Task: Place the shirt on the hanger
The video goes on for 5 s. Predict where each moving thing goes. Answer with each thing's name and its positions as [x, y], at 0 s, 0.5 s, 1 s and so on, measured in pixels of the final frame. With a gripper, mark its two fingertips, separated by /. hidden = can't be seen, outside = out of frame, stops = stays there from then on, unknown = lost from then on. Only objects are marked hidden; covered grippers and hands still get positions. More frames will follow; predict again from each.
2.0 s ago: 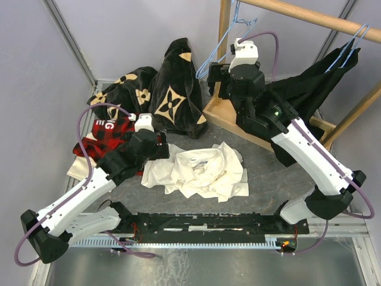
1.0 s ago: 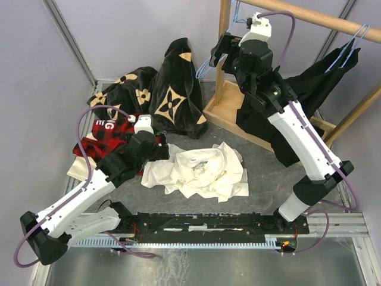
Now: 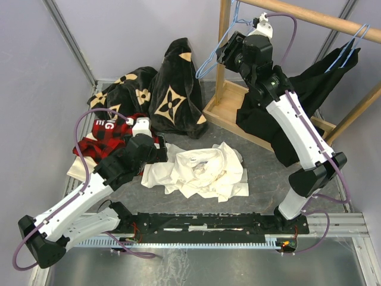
robot's right gripper: [220, 50]/[230, 55] [215, 52]/[228, 57] [211, 46]/[224, 50] [213, 52]/[220, 55] [212, 54]/[221, 57] [210, 50]/[221, 53] [210, 49]/[215, 51] [218, 50]/[218, 50] [210, 45]/[223, 49] [208, 50]/[213, 51] [214, 51]/[214, 51]

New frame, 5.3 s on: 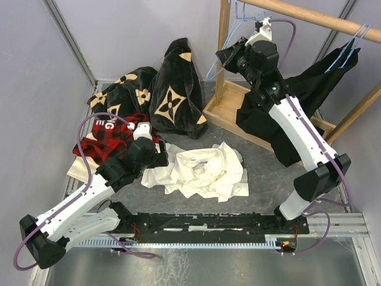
light blue wire hanger: [239, 39] [246, 41] [249, 41] [248, 42] [245, 42] [243, 42] [241, 42] [240, 42] [240, 42] [240, 42] [245, 43]
light blue wire hanger: [235, 38] [242, 40] [245, 41] [244, 42] [242, 42] [240, 42] [239, 42] [238, 42] [238, 42] [238, 42] [242, 43]
robot's left gripper: [145, 155]/[166, 154] [145, 155]/[166, 154] [146, 156]/[166, 155] [148, 152]/[169, 151] [153, 138]/[174, 138] [159, 127]/[181, 127] [173, 111]/[194, 113] [200, 86]/[218, 91] [218, 72]/[234, 78] [226, 74]/[233, 76] [228, 73]/[228, 73]
robot's right gripper: [219, 53]/[219, 53] [227, 56]/[227, 56] [231, 58]/[231, 58] [231, 59]/[231, 59] [231, 59]/[231, 59] [231, 60]/[231, 60] [231, 60]/[231, 60] [231, 60]/[231, 60] [230, 60]/[230, 60] [230, 60]/[230, 60] [228, 61]/[233, 63]

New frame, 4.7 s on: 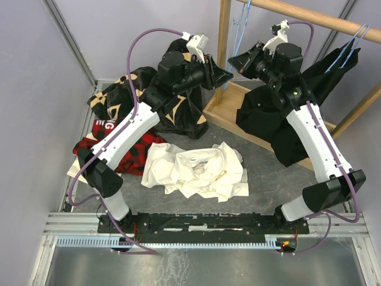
light blue wire hanger: [240, 42] [247, 44] [254, 46] [258, 48] [259, 47] [259, 46] [260, 42] [263, 35] [267, 30] [273, 25] [275, 33]
light blue wire hanger: [238, 42] [245, 44] [251, 45] [256, 46] [257, 46] [256, 45] [251, 43] [239, 38] [230, 35] [227, 37] [226, 38]
robot's left gripper: [229, 74]/[232, 75] [227, 73]/[228, 73] [227, 73]/[227, 73] [227, 73]/[227, 73] [227, 73]/[227, 73] [227, 73]/[227, 73] [226, 74]/[226, 74] [222, 70]/[222, 70] [210, 63]/[210, 63] [203, 63]/[210, 62] [194, 70]/[212, 70]
robot's right gripper: [230, 60]/[230, 60] [227, 62]/[235, 65] [236, 57]/[245, 61] [240, 59]/[245, 62] [239, 63]/[243, 65] [237, 66]/[240, 68] [239, 66]/[239, 66] [246, 60]/[246, 60] [255, 56]/[255, 56] [263, 49]/[263, 49] [264, 60]/[264, 60]

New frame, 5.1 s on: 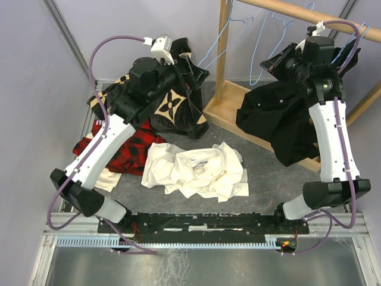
light blue wire hanger: [275, 38] [271, 62] [260, 89] [255, 106] [237, 118] [206, 140] [188, 163] [188, 172] [184, 177] [182, 174] [178, 158]
robot's left gripper: [190, 72]/[208, 73] [166, 97]/[186, 100] [147, 120]/[167, 125] [145, 128]/[165, 133] [134, 119]/[156, 129] [124, 112]/[148, 126] [128, 125]/[148, 141] [157, 146]/[166, 167] [172, 150]/[176, 168] [178, 160]/[178, 160] [176, 153]/[176, 153]
robot's right gripper: [263, 64]/[263, 64] [263, 91]/[263, 91] [264, 120]/[264, 120] [267, 141]/[267, 141] [260, 152]/[260, 152] [244, 158]/[244, 158] [225, 170]/[225, 170] [229, 178]/[229, 178] [227, 181]/[227, 181] [223, 177]/[223, 177] [230, 168]/[234, 154]

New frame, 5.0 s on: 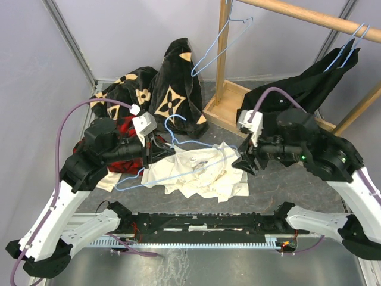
light blue wire hanger: [177, 157] [167, 138] [166, 130] [168, 129] [170, 128] [172, 128] [178, 130] [185, 138] [186, 140] [180, 138] [175, 135]
robot's left gripper: [175, 150]/[175, 150] [165, 130]/[165, 130] [163, 122]/[163, 122] [167, 118]/[167, 118] [167, 119]/[167, 119] [161, 119]/[174, 126] [154, 119]/[168, 130] [154, 121]/[163, 134] [159, 128]/[159, 129] [158, 122]/[158, 122] [150, 117]/[150, 117]
robot's right gripper: [232, 165]/[237, 150] [233, 143]/[245, 134] [209, 132]/[220, 132] [186, 123]/[197, 128] [180, 130]/[181, 131] [178, 129]/[178, 129] [184, 127]/[184, 127] [193, 136]/[193, 136] [194, 137]/[195, 137] [200, 142]/[213, 143] [182, 149]/[195, 145]

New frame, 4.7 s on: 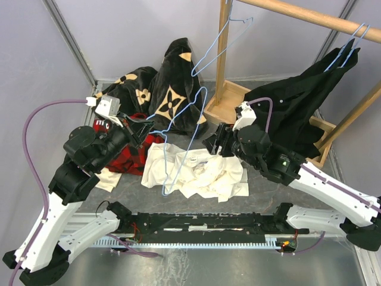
light blue wire hanger: [177, 137] [174, 134] [174, 133] [177, 137] [183, 146] [189, 155] [191, 161] [192, 162] [195, 159] [195, 152] [193, 149]
robot's left gripper: [154, 120]/[154, 120] [150, 117]/[150, 117] [150, 116]/[150, 116] [138, 116]/[154, 120] [138, 122]/[156, 133] [156, 119]/[172, 137] [175, 123]/[183, 144] [181, 132]/[182, 135] [180, 134]/[180, 134] [178, 134]/[178, 134] [172, 126]/[177, 139]
robot's right gripper: [204, 141]/[217, 141] [166, 155]/[179, 149] [156, 152]/[165, 147] [169, 150]/[169, 150] [196, 156]/[196, 156] [190, 175]/[190, 175] [187, 184]/[187, 184] [187, 185]/[187, 185] [196, 174]/[201, 164] [208, 155]/[210, 152] [215, 154]/[215, 154]

